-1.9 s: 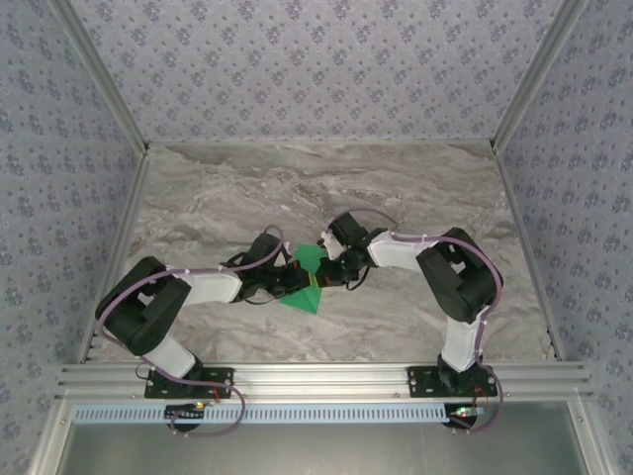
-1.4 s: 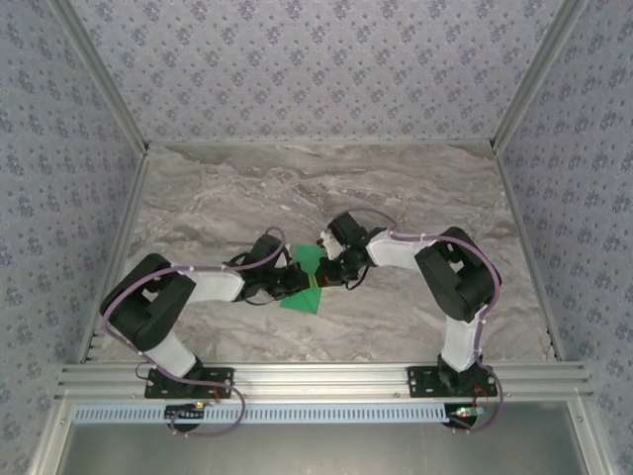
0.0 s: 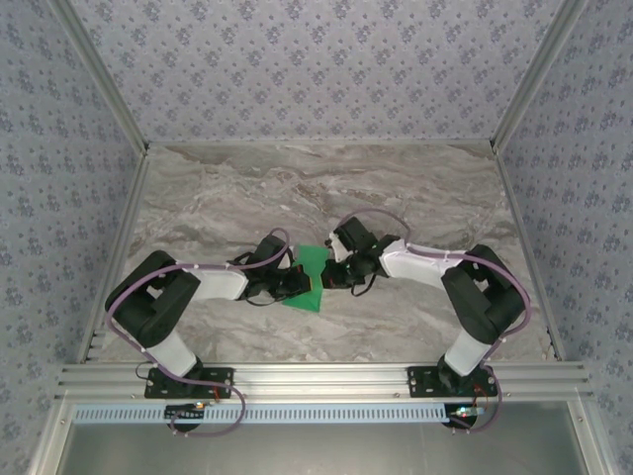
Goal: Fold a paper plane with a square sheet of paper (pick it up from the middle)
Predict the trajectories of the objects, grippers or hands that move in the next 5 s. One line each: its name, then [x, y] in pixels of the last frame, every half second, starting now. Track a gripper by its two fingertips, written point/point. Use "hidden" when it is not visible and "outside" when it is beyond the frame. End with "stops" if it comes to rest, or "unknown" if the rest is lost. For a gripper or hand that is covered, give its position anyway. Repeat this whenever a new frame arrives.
robot's right gripper: [323, 285]/[324, 285] [311, 297]/[312, 297] [311, 309]/[312, 309] [318, 310]/[319, 310] [327, 279]/[336, 281] [318, 278]/[325, 279] [315, 277]/[324, 279] [313, 279]/[323, 281] stops

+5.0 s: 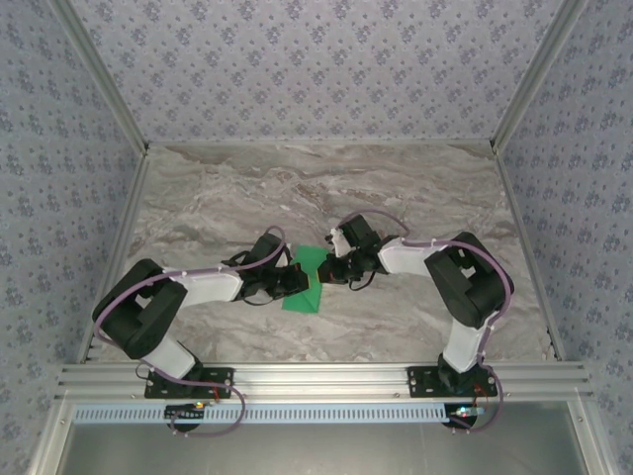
robot's left gripper: [307, 286]/[308, 286] [307, 286]/[308, 286] [307, 286]/[308, 286] [307, 286]/[308, 286] [307, 289]/[307, 289] [306, 289]/[307, 289] [300, 288]/[301, 288] [293, 298]/[295, 298] [294, 299]/[294, 299] [294, 299]/[295, 299] [298, 278]/[299, 277]

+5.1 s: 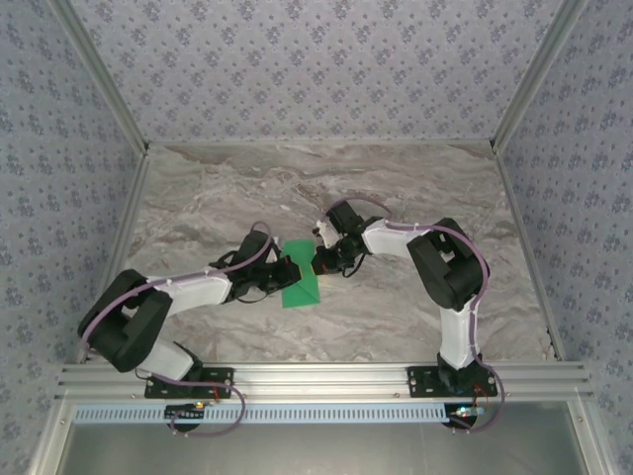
robot's right gripper: [314, 273]/[314, 273] [313, 273]/[314, 273] [312, 273]/[315, 273] [310, 285]/[311, 284] [307, 293]/[308, 293] [318, 299]/[319, 299] [313, 294]/[313, 294] [315, 300]/[315, 299] [315, 294]/[316, 294] stops

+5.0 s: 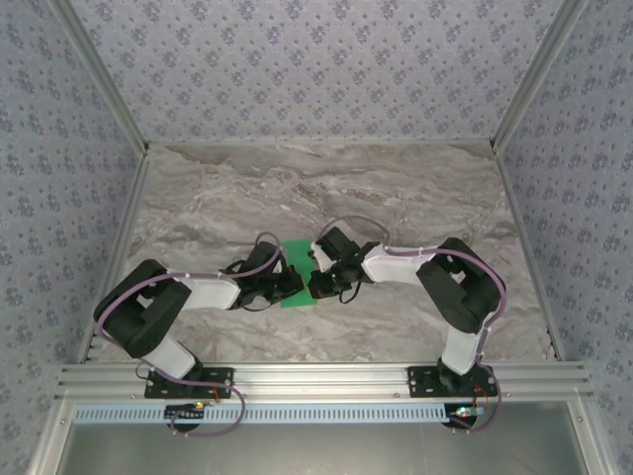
robot's left gripper: [302, 286]/[303, 286] [302, 286]/[302, 285] [302, 285]/[303, 285] [302, 286]/[303, 285] [262, 271]/[263, 270] [295, 268]/[296, 268] [293, 273]/[294, 273] [263, 267]/[263, 267] [256, 261]/[263, 256] [262, 276]/[274, 266] [271, 279]/[283, 269]
robot's right gripper: [312, 294]/[312, 294] [310, 297]/[310, 297] [313, 299]/[313, 299] [312, 298]/[313, 298] [310, 297]/[311, 296] [310, 297]/[311, 297] [310, 297]/[311, 297] [309, 294]/[309, 294] [310, 287]/[318, 286] [302, 266]/[312, 265] [303, 270]/[304, 270]

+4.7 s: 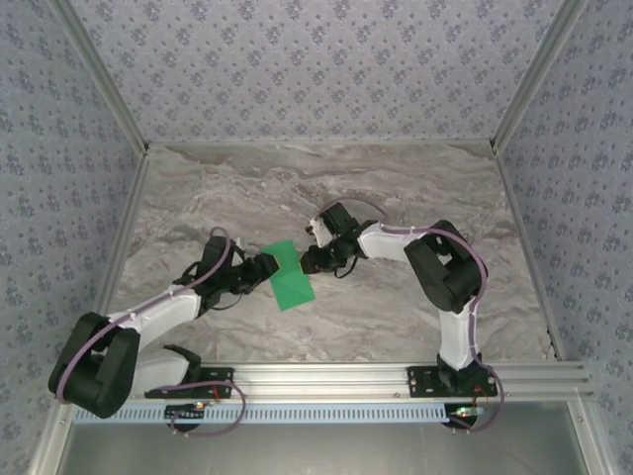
green folded paper: [288, 274] [289, 274] [289, 274] [286, 271] [266, 258] [245, 244] [253, 245] [280, 256] [292, 261] [293, 262] [301, 266]
robot's left gripper: [265, 276]/[278, 266] [275, 283]/[287, 272] [282, 276]/[293, 266] [286, 273]/[296, 264] [288, 270]/[289, 269] [261, 236]/[263, 236] [273, 254]/[275, 254] [290, 261]/[302, 266] [299, 242]/[327, 243] [220, 264]/[248, 246] [214, 273]/[241, 254]
robot's right gripper: [302, 271]/[308, 270] [307, 269]/[308, 269] [309, 269]/[309, 269] [307, 268]/[312, 268] [317, 251]/[333, 251] [356, 243]/[385, 246] [375, 248]/[406, 255] [382, 248]/[412, 258] [374, 249]/[400, 258] [281, 252]/[292, 252] [272, 269]/[282, 267]

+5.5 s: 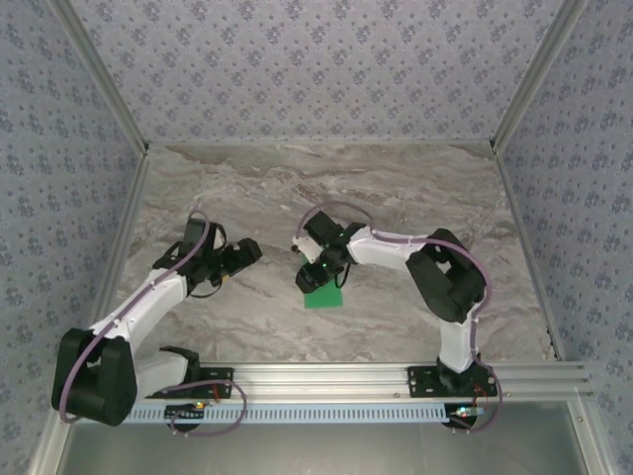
robot's left gripper: [233, 270]/[257, 254] [288, 260]/[306, 252] [307, 265]/[323, 257] [306, 267]/[323, 259] [306, 267]/[323, 259] [305, 257]/[316, 252] stops
robot's right gripper: [301, 288]/[312, 281] [332, 279]/[351, 282] [332, 291]/[346, 296] [330, 295]/[338, 298] [324, 289]/[325, 290] [314, 286]/[315, 286] [311, 282]/[311, 282] [311, 281]/[311, 281] stops

